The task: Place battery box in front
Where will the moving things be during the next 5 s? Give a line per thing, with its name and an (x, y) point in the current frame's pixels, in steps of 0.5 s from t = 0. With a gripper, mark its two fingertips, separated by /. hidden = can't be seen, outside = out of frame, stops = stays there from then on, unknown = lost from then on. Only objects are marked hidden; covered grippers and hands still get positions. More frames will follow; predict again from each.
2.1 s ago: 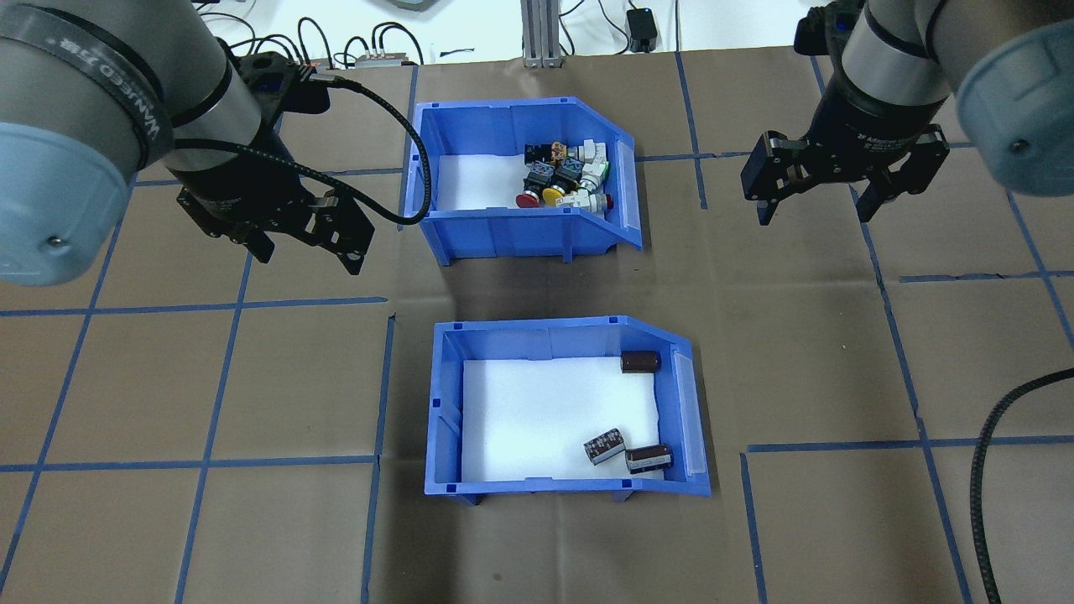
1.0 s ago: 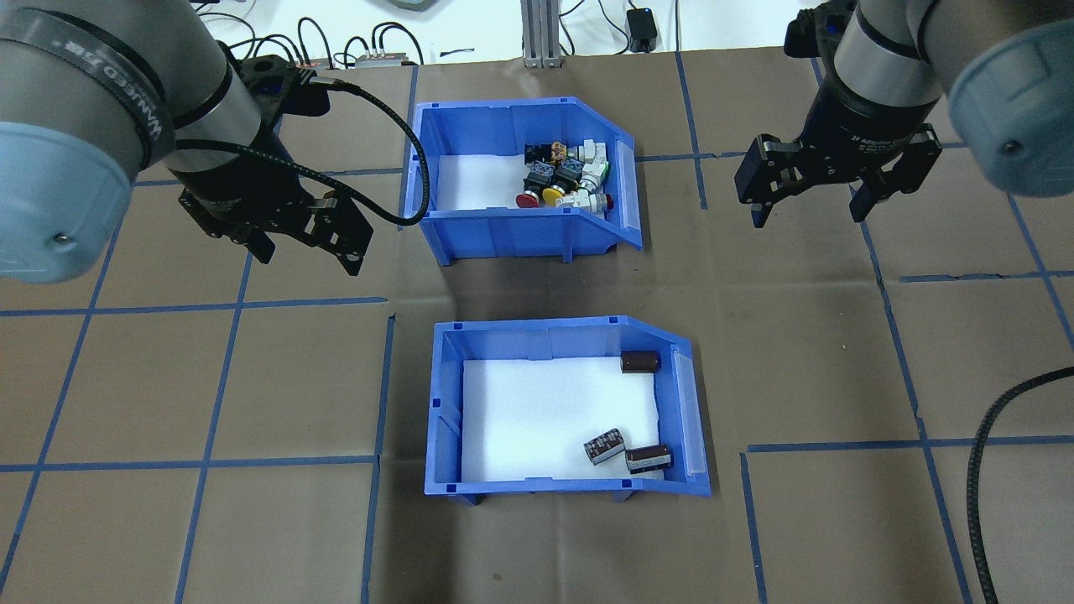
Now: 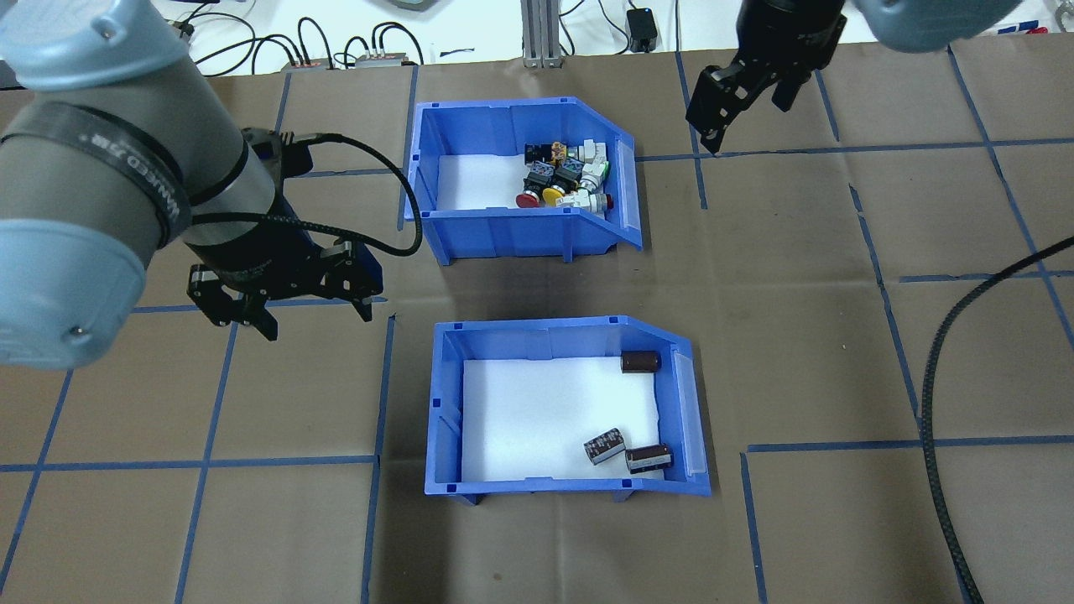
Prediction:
blue bin with batteries: (566, 409) (566, 409) (566, 409) (566, 409) (566, 409) (566, 406) (566, 400) (566, 396) (543, 373) (490, 312) (447, 226)
blue bin with push buttons: (524, 180) (524, 180) (524, 180) (524, 180) (524, 180) (524, 180) (524, 180) (527, 167) (594, 124) (702, 92) (812, 110)
robot's left gripper: (277, 335)/(364, 317) (318, 437)/(386, 376) (429, 500)/(459, 418) (515, 536)/(516, 450) (537, 532)/(536, 450) (534, 525)/(533, 464) (526, 482)/(526, 481) (530, 468)/(530, 468) (528, 454)/(528, 454) (459, 380)/(459, 380) (425, 277)/(425, 277)
robot's right gripper: (707, 146)/(773, 108) (591, 156)/(635, 104) (512, 198)/(532, 140) (471, 238)/(476, 178) (494, 247)/(496, 191) (495, 250)/(496, 200) (495, 228)/(495, 222) (498, 213)/(498, 213) (565, 164)/(565, 164) (678, 116)/(678, 116) (799, 149)/(799, 149)

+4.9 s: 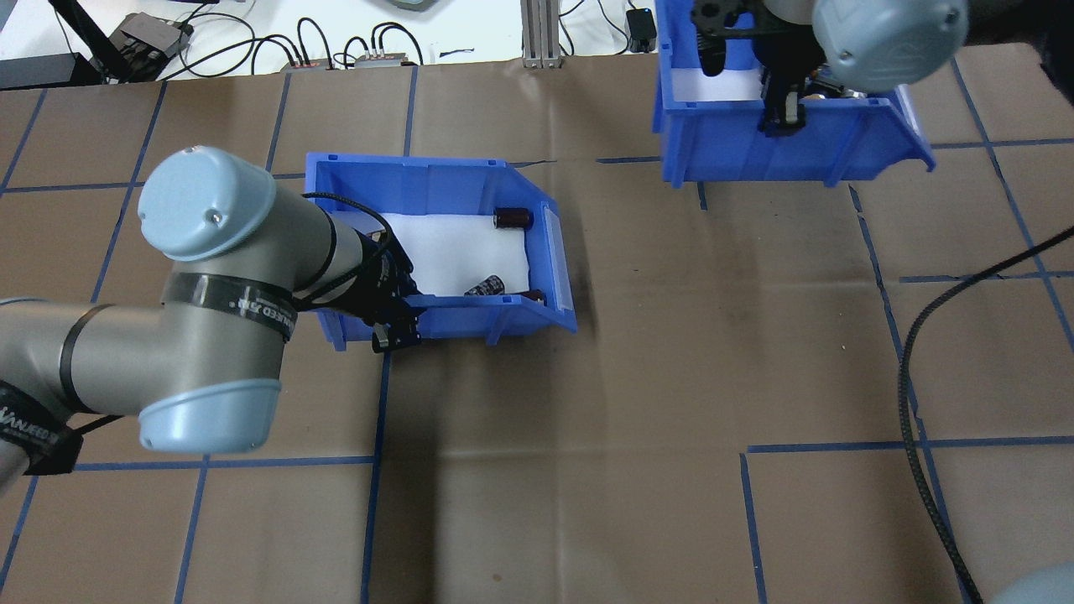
blue bin with batteries: (440, 250) (473, 176) (540, 148) (566, 152) (557, 195) stops
blue bin with push buttons: (787, 91) (861, 153) (889, 192) (883, 225) (874, 249) (843, 297) (771, 332) (708, 362) (656, 381) (619, 394) (608, 401)
robot's left gripper: (423, 309)/(423, 309) (466, 225)/(466, 225) (539, 188)/(539, 188) (573, 198)/(565, 160) (572, 203)/(563, 157) (483, 238)/(496, 181) (346, 242)/(397, 188) (238, 210)/(319, 178) (209, 165)/(296, 167) (214, 154)/(299, 161) (215, 153)/(299, 159)
robot's right gripper: (766, 129)/(766, 129) (859, 200)/(859, 200) (885, 242)/(885, 242) (881, 279)/(881, 279) (875, 303)/(875, 303) (835, 360)/(835, 360) (749, 400)/(749, 400) (683, 439)/(683, 439) (623, 456)/(623, 456) (589, 470)/(589, 470) (582, 519)/(580, 439)

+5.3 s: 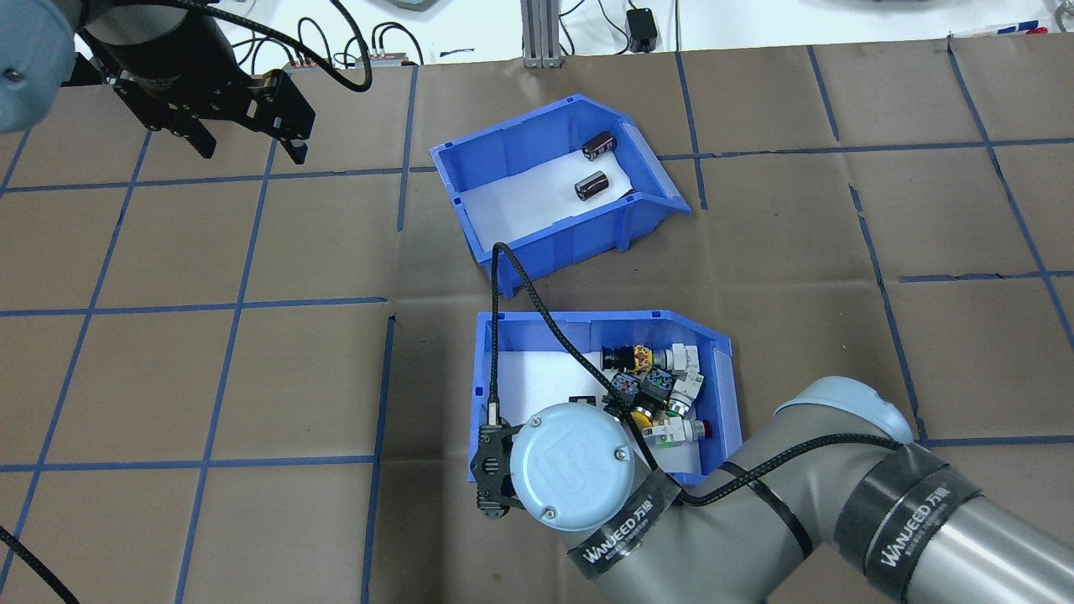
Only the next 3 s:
robot's right gripper: (587, 512)/(585, 432) (629, 457)/(639, 375) (695, 400)/(742, 333) (752, 308)/(835, 276) (757, 219)/(848, 214) (751, 201)/(841, 201) (751, 198)/(841, 198)

